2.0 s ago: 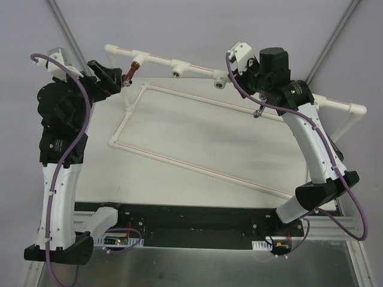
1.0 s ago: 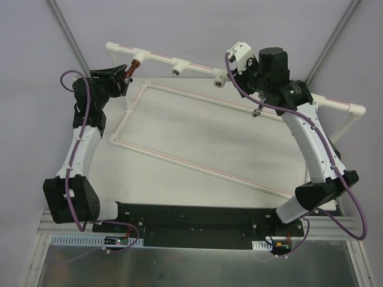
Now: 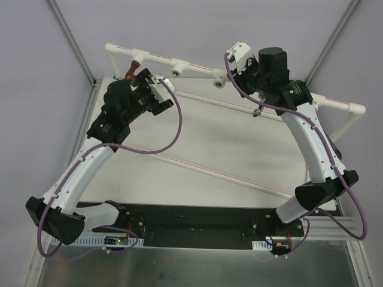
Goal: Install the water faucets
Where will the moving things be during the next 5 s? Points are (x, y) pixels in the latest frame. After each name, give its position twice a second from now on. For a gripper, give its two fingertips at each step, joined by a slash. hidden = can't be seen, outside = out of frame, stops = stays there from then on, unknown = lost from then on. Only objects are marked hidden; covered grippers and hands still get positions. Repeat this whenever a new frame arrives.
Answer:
brown faucet: (128, 73) (133, 76) (133, 76) (135, 75) (138, 75) (131, 74) (129, 74) (131, 73) (132, 76) (135, 75) (135, 71)
robot's left gripper: (153, 75)/(167, 93) (99, 68)/(122, 60) (119, 90)/(124, 72) (132, 71)/(135, 69) (137, 70)/(149, 87) (104, 63)/(131, 62) (112, 91)/(114, 70) (133, 75)/(129, 64) (123, 66)/(132, 62) (144, 67)/(152, 77) (130, 51)/(158, 62)

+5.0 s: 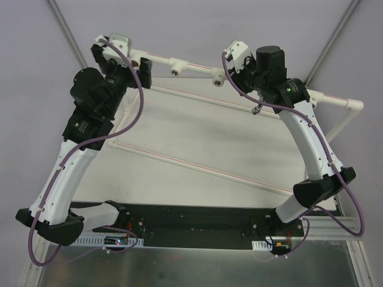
brown faucet: (135, 71) (133, 71) (133, 71) (133, 71) (132, 71) (131, 72) (131, 72) (131, 72) (131, 72) (129, 76) (127, 74)
robot's left gripper: (123, 52)/(152, 60) (102, 74)/(126, 67) (130, 75)/(149, 91) (132, 63)/(139, 73) (135, 70)/(138, 80) (102, 51)/(133, 59) (111, 89)/(120, 70) (127, 76)/(126, 60) (126, 71)/(128, 64) (109, 72)/(129, 68) (69, 78)/(98, 72)

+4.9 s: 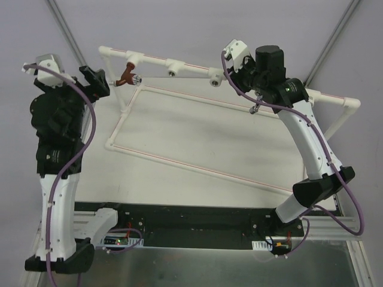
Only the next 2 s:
brown faucet: (127, 76) (126, 61) stops
white pipe frame: (223, 115) (219, 104) stops
chrome faucet: (261, 99) (254, 85) (261, 84) stops
robot's left gripper: (74, 75)/(102, 69) (83, 114)/(110, 108) (77, 121)/(104, 113) (55, 113)/(83, 100) (51, 108)/(77, 93)
robot's right gripper: (232, 81)/(240, 72) (227, 67)/(236, 59) (235, 60)/(260, 52) (288, 74)/(320, 78) (291, 88)/(320, 97)

